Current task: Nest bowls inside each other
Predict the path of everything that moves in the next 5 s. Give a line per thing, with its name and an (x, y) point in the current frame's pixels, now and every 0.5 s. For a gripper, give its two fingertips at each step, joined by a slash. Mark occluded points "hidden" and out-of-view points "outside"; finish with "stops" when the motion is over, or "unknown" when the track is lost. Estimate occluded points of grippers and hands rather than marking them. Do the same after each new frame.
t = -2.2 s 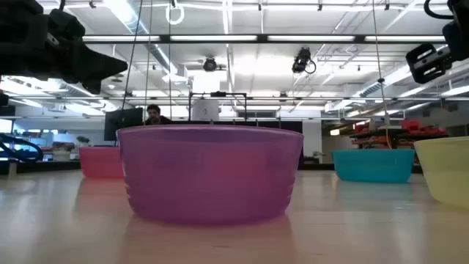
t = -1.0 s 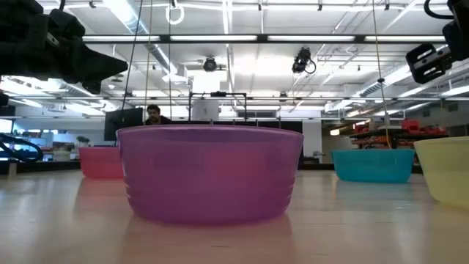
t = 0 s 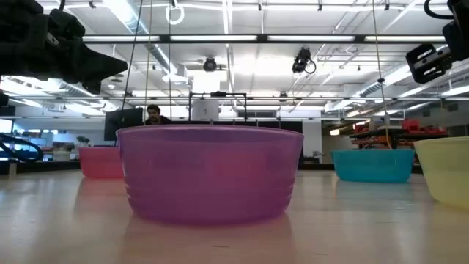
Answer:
robot's left gripper: (127, 67)/(127, 66) (127, 68)/(126, 66) (128, 63)/(127, 61) (128, 56)/(128, 55) (128, 52)/(128, 51) (120, 2)/outside outside (153, 39)/(152, 35) (145, 62)/(145, 60) (148, 71)/(148, 69) (148, 71)/(148, 69)
robot's right gripper: (464, 7)/(460, 9) (463, 7)/(460, 9) outside/(468, 4) outside/(468, 3) (442, 1)/(439, 3) outside outside (359, 55)/(361, 61) (370, 106)/(373, 109) (382, 145)/(384, 147) (381, 155)/(384, 155)

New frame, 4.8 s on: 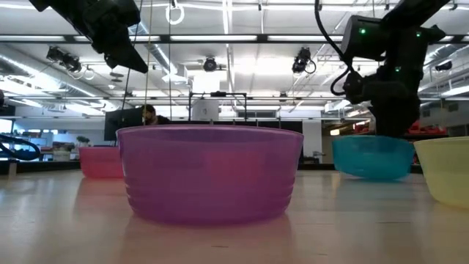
teal bowl: (374, 157) (381, 164) (382, 166) (382, 166) (376, 165) (354, 155) (299, 120) (257, 128) (248, 138) hidden hidden
robot's left gripper: (148, 71)/(148, 68) (149, 70)/(148, 68) (149, 70)/(148, 68) (148, 70)/(148, 68) (146, 72)/(146, 71) (125, 90)/(125, 89) (108, 113)/(108, 111) (92, 136)/(91, 134) (103, 145)/(104, 145) (114, 148)/(116, 147) (116, 160)/(118, 159)
robot's right gripper: (383, 152)/(385, 153) (377, 150)/(380, 151) (382, 151)/(385, 151) (388, 159)/(391, 159) (375, 163)/(375, 163) (359, 151)/(359, 151) (307, 114)/(307, 114) (264, 126)/(264, 126) (258, 134)/(258, 134) (258, 134)/(258, 134) (263, 148)/(263, 148)

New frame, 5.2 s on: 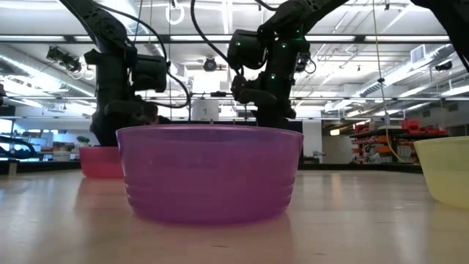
pink bowl: (111, 162) (119, 162) (126, 161) (155, 143) (185, 101) (213, 96) (237, 106) (246, 128) (247, 133) hidden hidden
robot's left gripper: (116, 165)/(118, 164) (122, 165)/(122, 165) (127, 164)/(127, 164) (154, 143)/(154, 143) (187, 104)/(187, 104) (200, 104)/(200, 103) (237, 113)/(237, 112) (241, 136)/(241, 136) (243, 146)/(243, 146) (243, 150)/(243, 150) (248, 143)/(248, 143)
robot's right gripper: (263, 149)/(263, 149) (262, 149)/(263, 149) (257, 147)/(259, 148) (262, 144)/(264, 145) (282, 123)/(284, 124) (320, 111)/(321, 113) (367, 127)/(367, 129) (383, 132)/(382, 134) (378, 128)/(377, 130) (376, 127)/(375, 129) (373, 127)/(373, 129)

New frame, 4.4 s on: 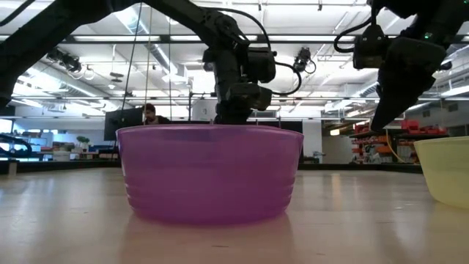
pink bowl: hidden hidden hidden hidden hidden (249, 131) (247, 132) (244, 126) (243, 112) (243, 117) hidden
robot's left gripper: (241, 151)/(242, 151) (248, 144)/(248, 143) (247, 145)/(247, 145) (248, 147)/(249, 146) (246, 147)/(246, 147) (246, 147)/(246, 146) (249, 136)/(249, 135) (243, 135)/(244, 133) (240, 132)/(241, 129) (240, 133)/(241, 129) (239, 134)/(239, 133)

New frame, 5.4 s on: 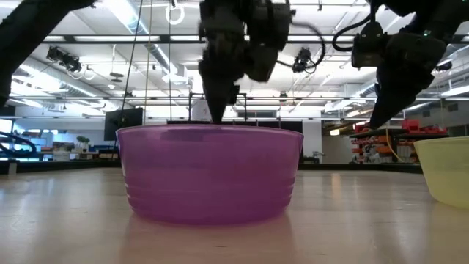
robot's left gripper: (215, 121)/(215, 119) (144, 93)/(142, 92) (51, 62)/(49, 62) outside outside outside (42, 64)/(45, 63) (12, 108)/(20, 107) outside outside outside
robot's right gripper: (375, 125)/(374, 128) (394, 119)/(391, 122) (398, 115)/(395, 119) (399, 115)/(396, 119) (424, 116)/(415, 120) outside/(465, 112) outside outside outside stops

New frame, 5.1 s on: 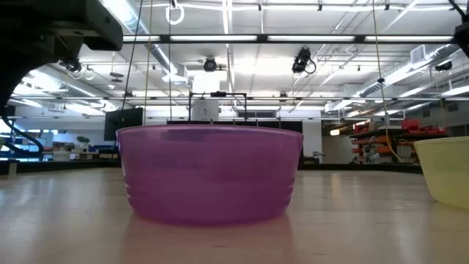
lime green bowl: hidden hidden (2, 150) (41, 88) (155, 92) (218, 95) (227, 112) hidden hidden hidden hidden
robot's left gripper: outside outside outside (94, 66)/(94, 66) (194, 67)/(194, 67) (249, 67)/(249, 67) (258, 94)/(258, 94) (272, 99)/(272, 99) (251, 134)/(251, 134) (250, 122)/(255, 121) (267, 59)/(271, 58)

